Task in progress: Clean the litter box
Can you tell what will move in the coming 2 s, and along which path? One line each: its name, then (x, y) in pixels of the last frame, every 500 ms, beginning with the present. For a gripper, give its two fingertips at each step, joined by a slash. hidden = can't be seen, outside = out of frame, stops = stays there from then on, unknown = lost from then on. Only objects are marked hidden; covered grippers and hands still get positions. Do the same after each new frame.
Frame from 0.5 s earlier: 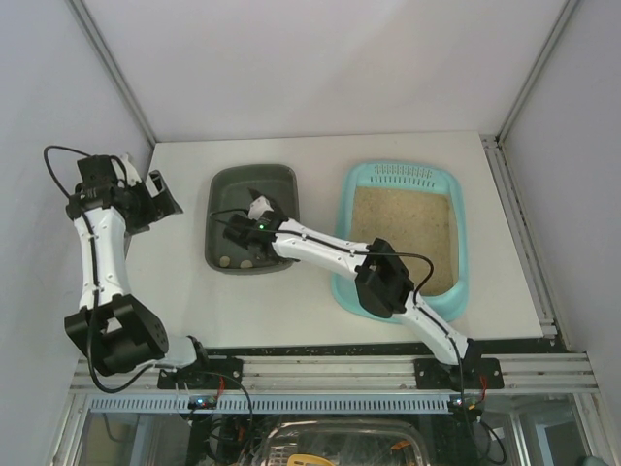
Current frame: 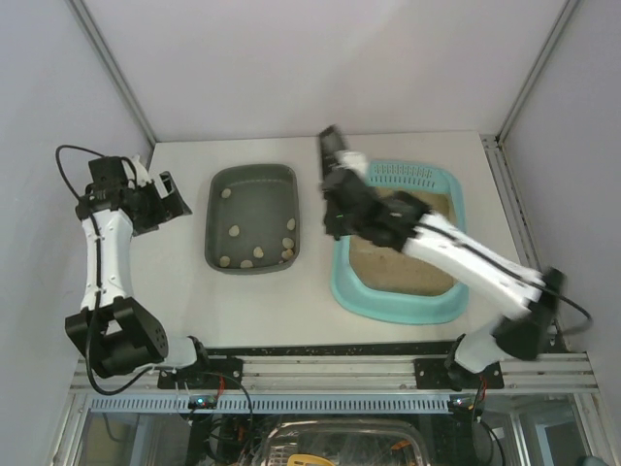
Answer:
black slotted litter scoop: (332, 167) (396, 236) (382, 245) (381, 247) (388, 246)
robot's left gripper: (159, 226)/(189, 212) (178, 227)/(209, 217) (178, 226)/(209, 217) (179, 225)/(210, 216) (193, 230)/(225, 226)
robot's right gripper: (328, 221)/(332, 220) (379, 279)/(382, 280) (372, 279)/(374, 280) (369, 268)/(400, 275) (378, 206)/(415, 216)

